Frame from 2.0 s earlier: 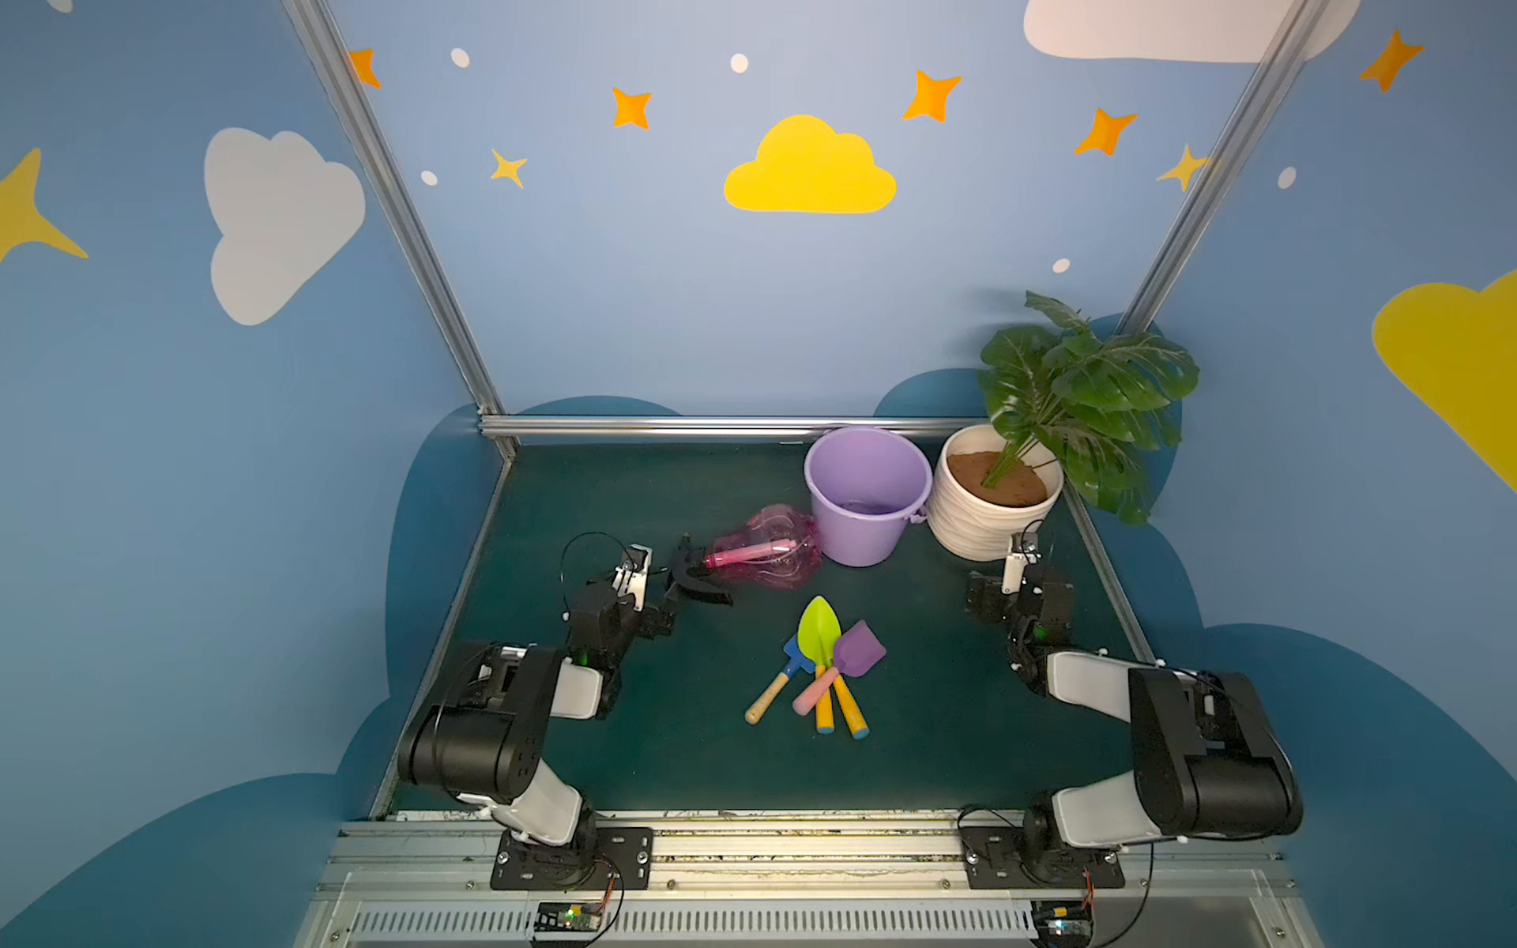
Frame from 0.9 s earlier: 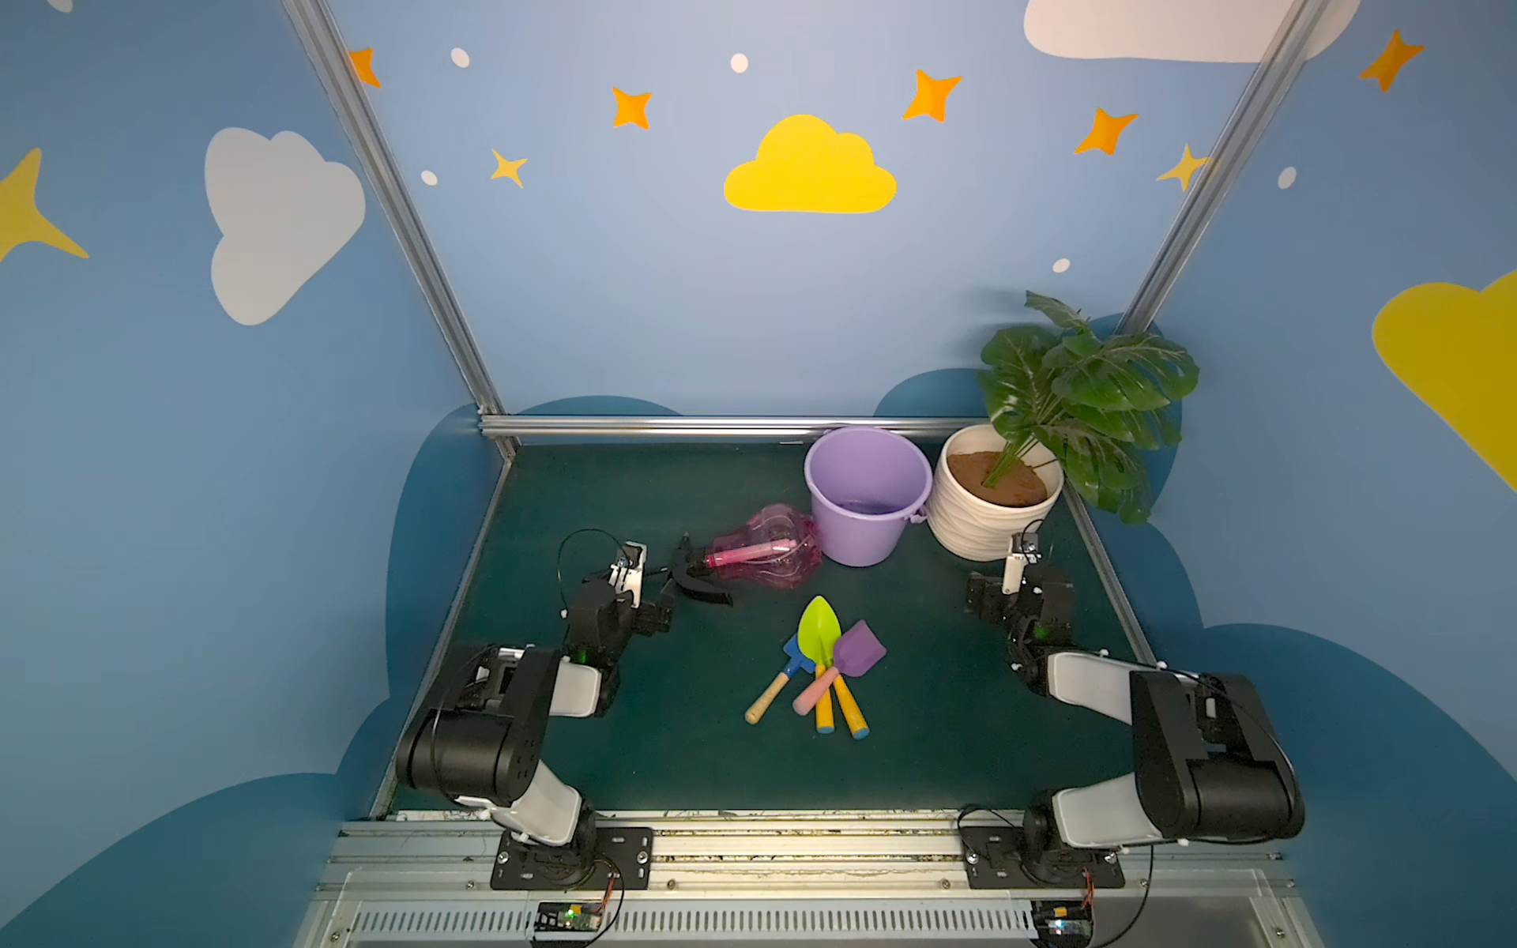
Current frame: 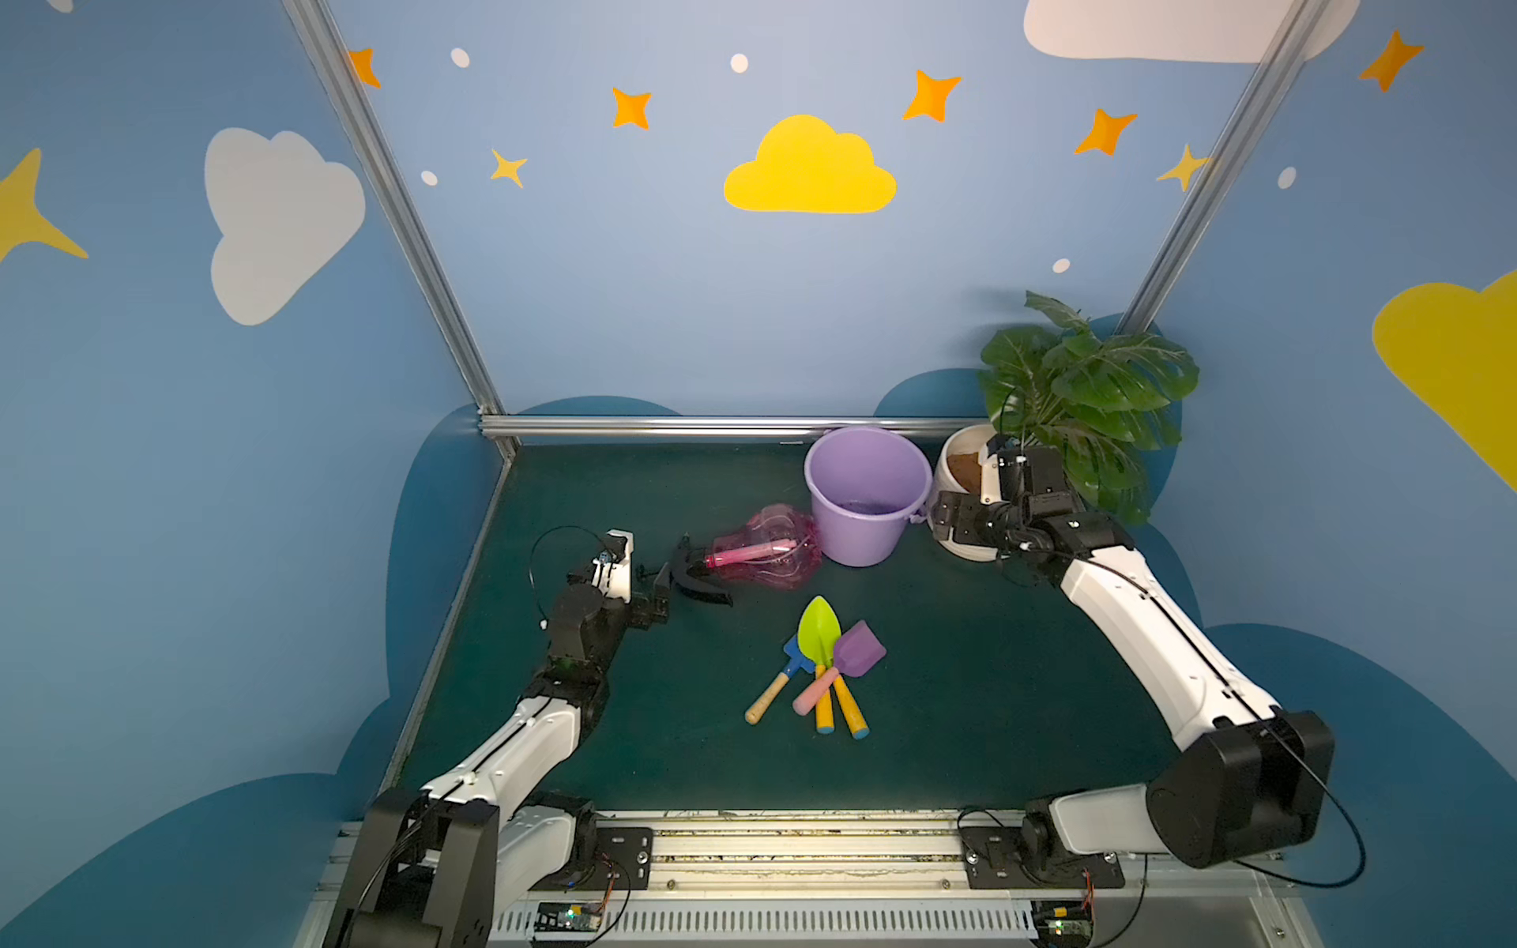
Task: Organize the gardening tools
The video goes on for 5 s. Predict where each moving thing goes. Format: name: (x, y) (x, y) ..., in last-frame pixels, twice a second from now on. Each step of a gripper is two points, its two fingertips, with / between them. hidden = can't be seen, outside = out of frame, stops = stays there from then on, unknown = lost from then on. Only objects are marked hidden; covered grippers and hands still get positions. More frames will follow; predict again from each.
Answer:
pink spray bottle: (758, 550) (758, 550) (758, 550) (758, 550) (758, 550) (758, 550) (756, 552) (740, 527) (679, 514) (666, 538) (651, 549)
left gripper: (668, 597)/(666, 619) (671, 597)/(668, 619) (668, 578)/(678, 603) (652, 576)/(666, 595) (678, 571)/(702, 595) (685, 571)/(699, 588) (680, 564)/(692, 576) (664, 544)/(674, 556) (633, 529)/(648, 540) stops
right gripper: (934, 502)/(932, 529) (891, 493)/(889, 521) (881, 511)/(882, 540) (879, 529)/(884, 559) (887, 538)/(891, 571) (889, 543)/(894, 576) (889, 543)/(894, 576) (889, 547)/(894, 581) stops

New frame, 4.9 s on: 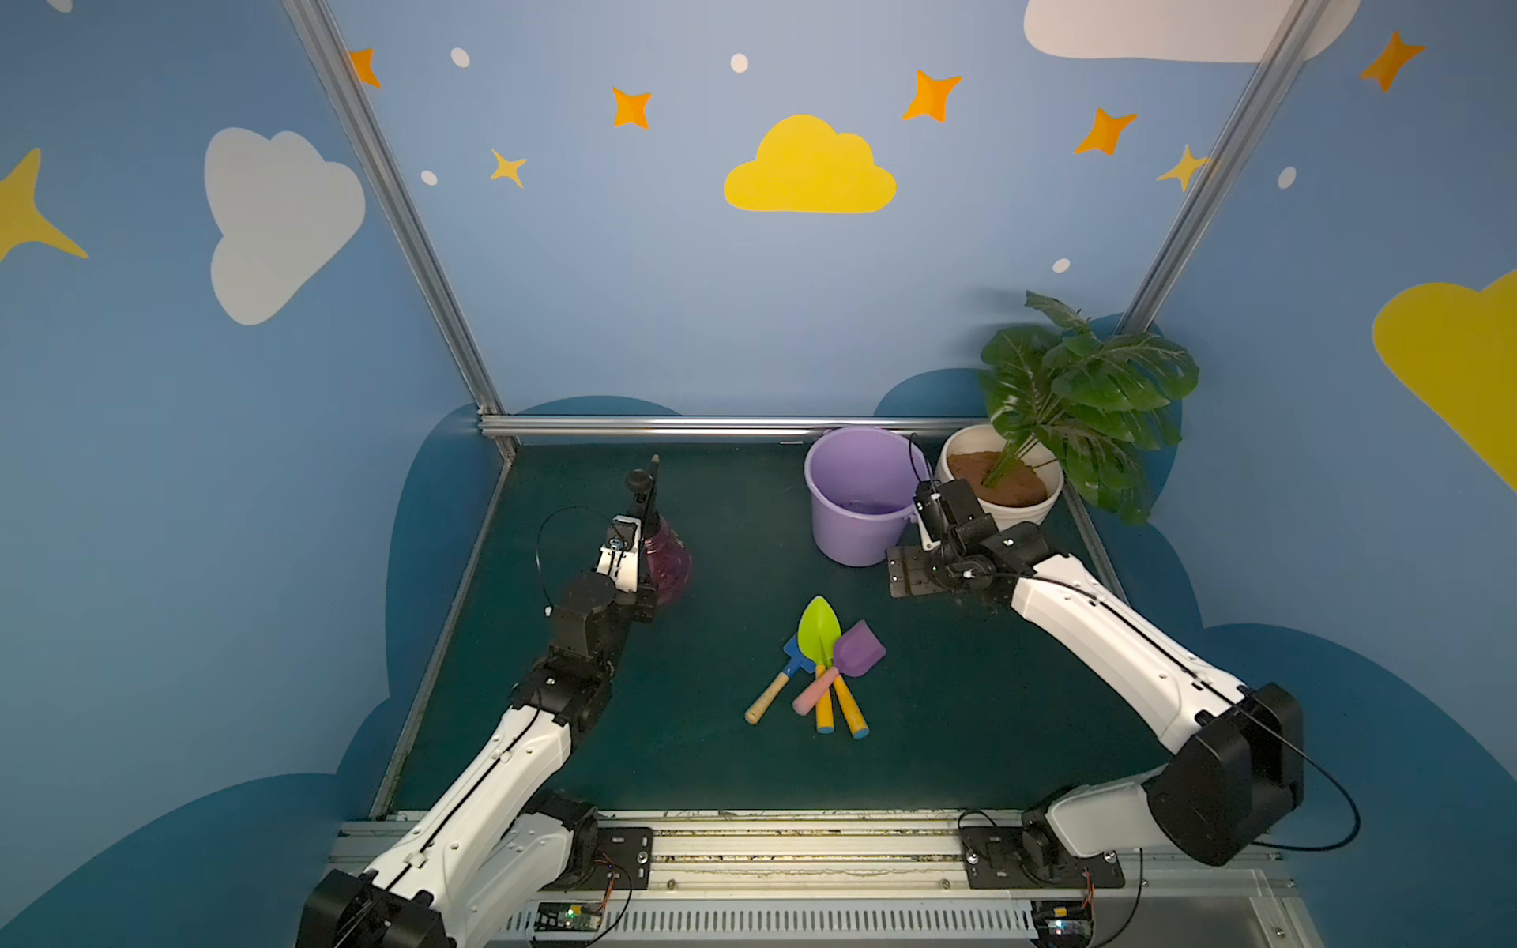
purple bucket: (865, 495) (865, 495) (865, 495) (865, 495) (859, 497) (845, 509) (830, 523) stops
left gripper: (640, 538)/(652, 543) (625, 541)/(639, 544) (613, 549)/(634, 553) (602, 562)/(635, 566) (600, 566)/(633, 570) (598, 568)/(633, 573) (597, 569)/(633, 574) (619, 572)/(649, 580) (665, 588)/(692, 591) (724, 617)/(749, 611) (762, 656)/(780, 667)
right gripper: (889, 555)/(894, 590) (869, 548)/(877, 582) (838, 525)/(848, 555) (799, 498)/(811, 521) (795, 515)/(803, 529) (786, 529)/(794, 538) (779, 544)/(786, 552) (787, 530)/(796, 547) (819, 539)/(830, 562) (864, 568)/(877, 595) (892, 591)/(898, 623)

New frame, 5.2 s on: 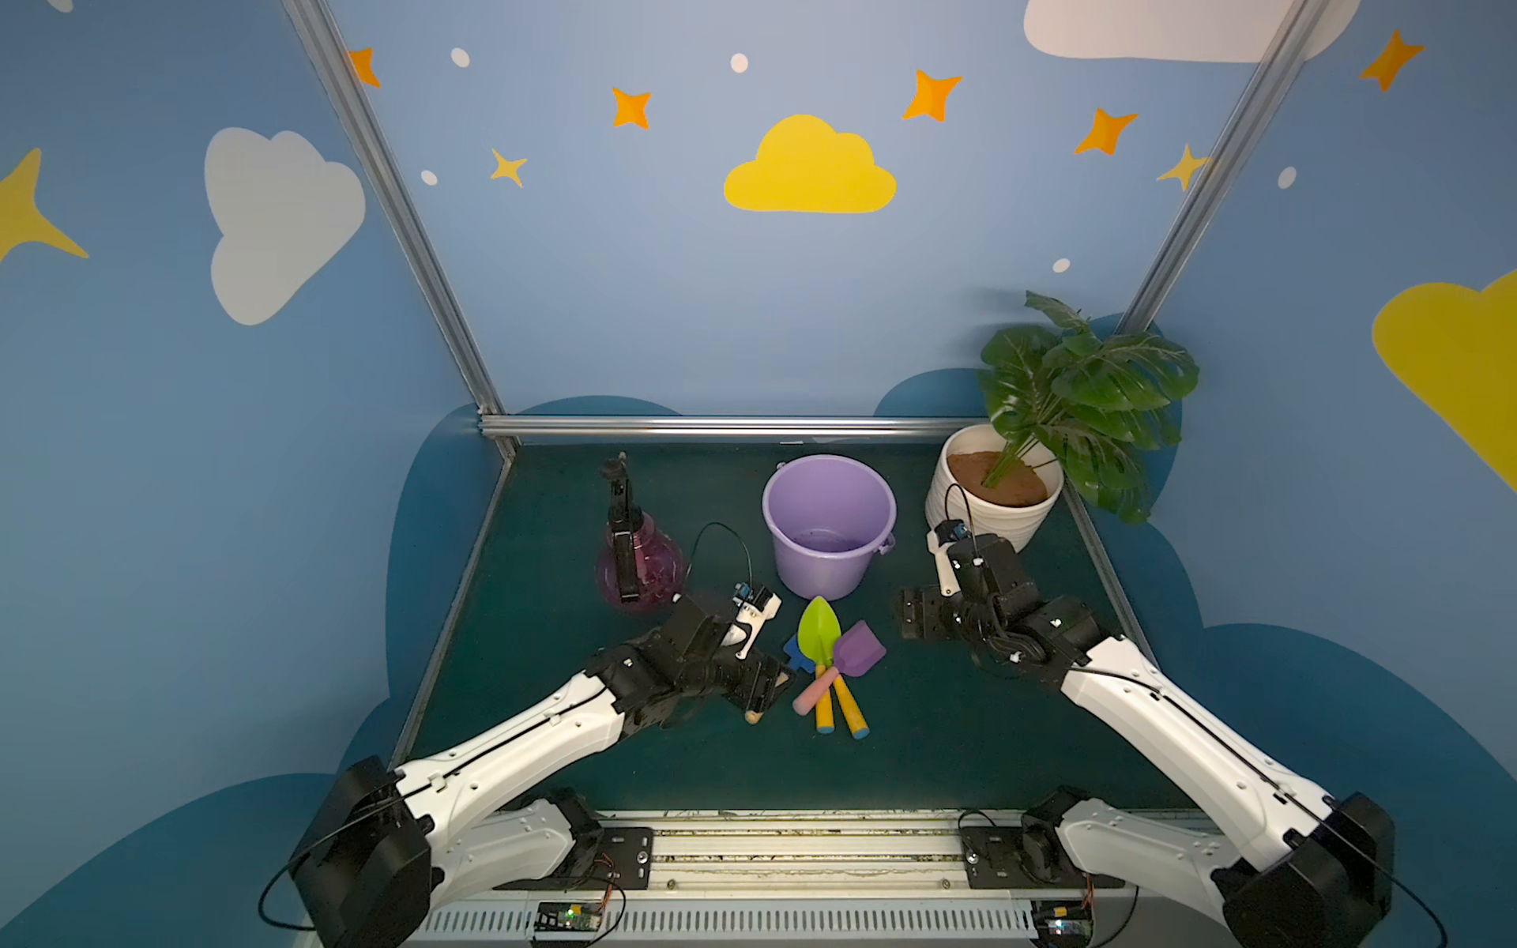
purple shovel with pink handle: (846, 661) (846, 661) (846, 661) (846, 661) (851, 645) (860, 642) (860, 642) (865, 629) (872, 560) (867, 494) (858, 504)
left gripper: (773, 666)/(787, 687) (796, 690)/(815, 711) (799, 694)/(811, 709) (794, 687)/(804, 699) (791, 682)/(799, 694) (794, 683)/(801, 694) (796, 683)/(803, 694) (790, 669)/(806, 692) (774, 656)/(796, 677) (764, 654)/(787, 672) (759, 656)/(781, 673)
right gripper: (898, 600)/(903, 633) (905, 604)/(908, 638) (910, 607)/(910, 640) (910, 609)/(910, 642) (905, 607)/(912, 633) (894, 609)/(905, 626) (894, 613)/(900, 622) (896, 599)/(901, 606) (899, 532)/(903, 540) (887, 468)/(890, 477) (854, 484)/(860, 493)

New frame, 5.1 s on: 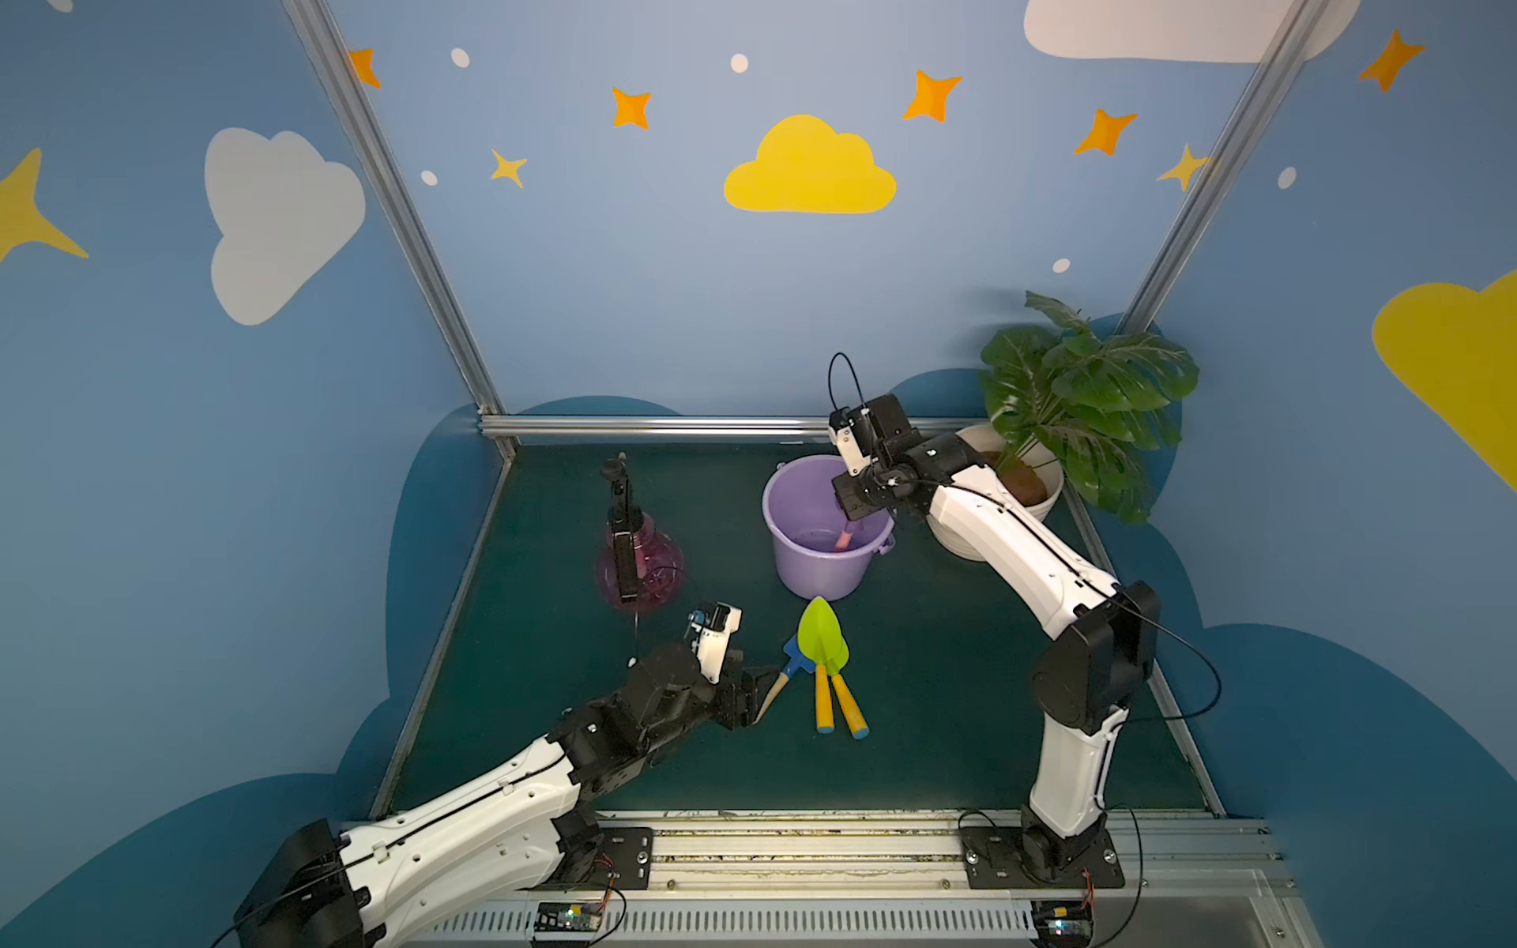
left gripper: (758, 656)/(780, 673) (757, 662)/(779, 679) (761, 671)/(782, 687) (781, 708)/(802, 721) (806, 718)/(835, 732) (813, 715)/(839, 722) (811, 713)/(827, 718) (796, 708)/(812, 713) (774, 702)/(789, 709) (758, 702)/(773, 709) (758, 700)/(773, 709)
right gripper: (846, 493)/(853, 502) (839, 498)/(849, 517) (846, 493)/(856, 519) (897, 522)/(904, 552) (923, 535)/(928, 568) (927, 540)/(932, 574) (926, 540)/(931, 574) (918, 550)/(924, 582) (889, 577)/(900, 606) (850, 593)/(863, 616) (841, 597)/(850, 609)

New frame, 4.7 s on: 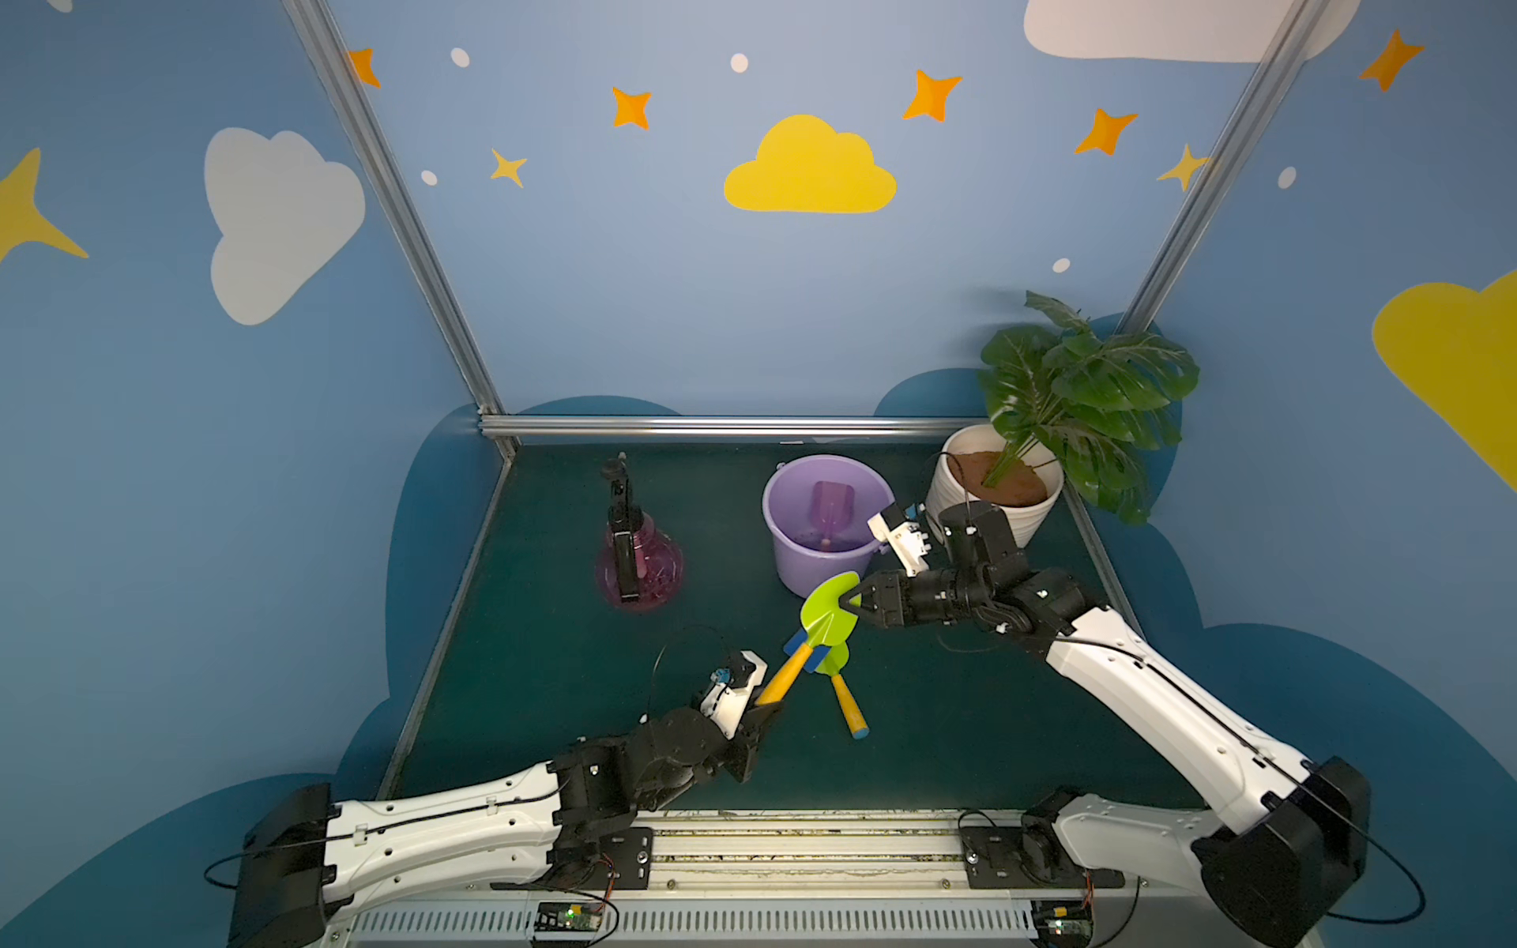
green trowel with yellow handle: (813, 630) (813, 630) (836, 588) (868, 501) (854, 487) (836, 511) stops
right gripper: (841, 595)/(853, 611) (841, 599)/(847, 607) (863, 559)/(867, 566) (894, 478)/(899, 487) (870, 467)/(875, 477) (836, 496)/(843, 505) (830, 502)/(843, 519) (845, 493)/(857, 520) (871, 515)/(883, 546) (894, 545)/(905, 577) (903, 561)/(911, 594)

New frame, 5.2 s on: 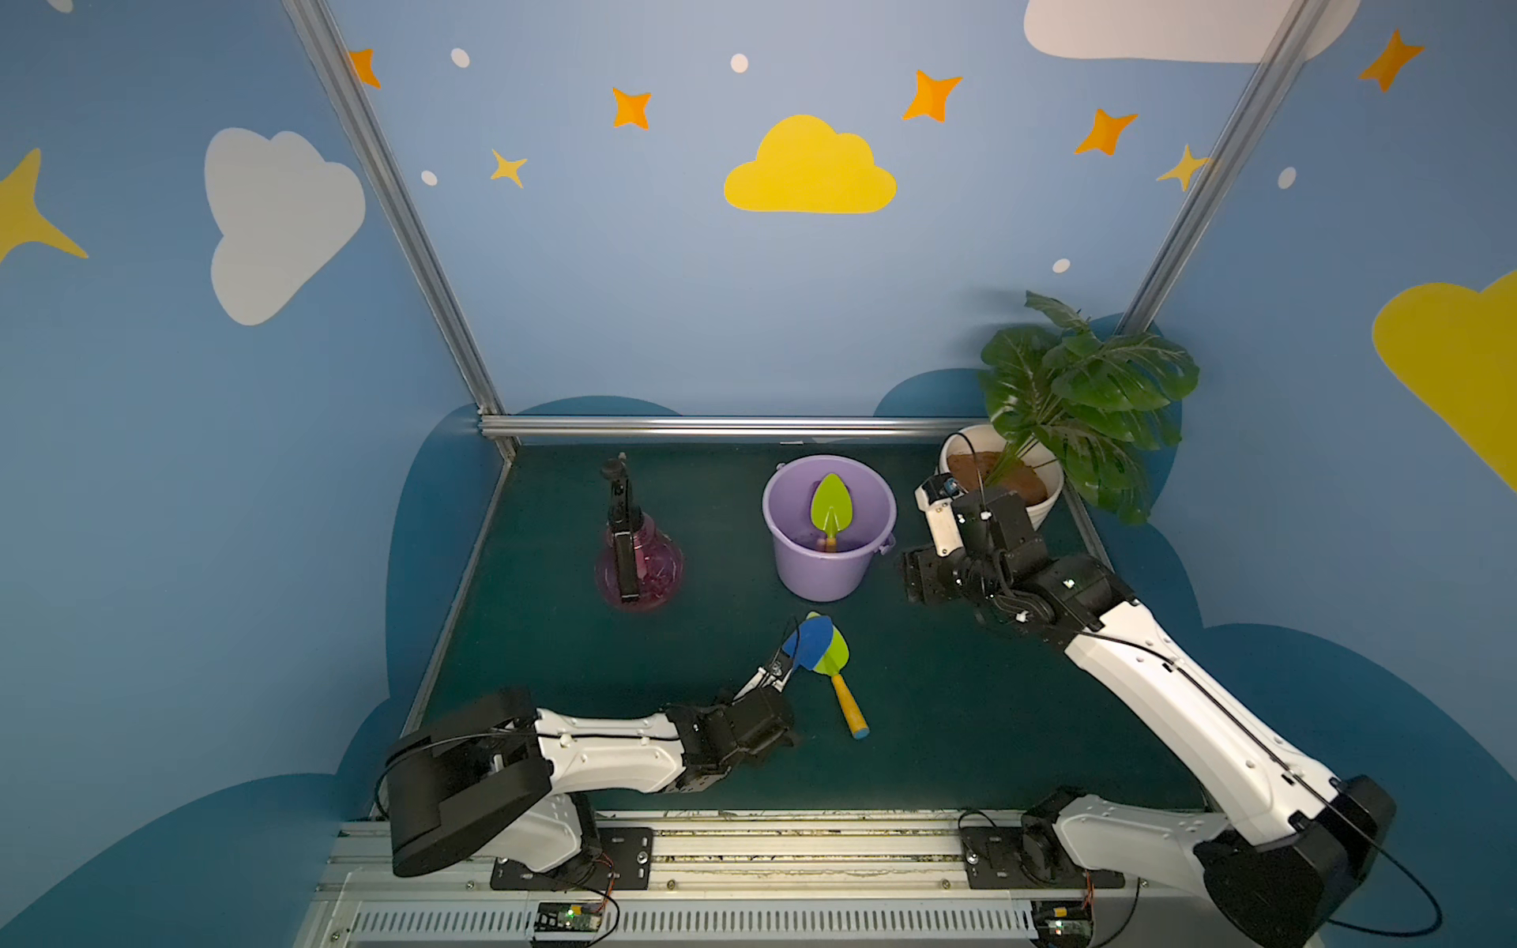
blue shovel with wooden handle: (794, 661) (792, 654) (785, 635) (785, 639) (784, 640) (784, 634) (807, 583) (845, 512) (859, 480) (851, 505) (841, 519)
left gripper: (754, 704)/(768, 713) (749, 702)/(763, 709) (735, 695)/(747, 704) stops
right gripper: (903, 564)/(910, 597) (884, 578)/(896, 611) (856, 586)/(870, 614) (818, 590)/(834, 614) (808, 600)/(815, 609) (805, 596)/(810, 603) (826, 547)/(830, 554) (864, 480)/(868, 487) (875, 450)/(880, 460) (856, 477)/(863, 487) (844, 493)/(851, 502)

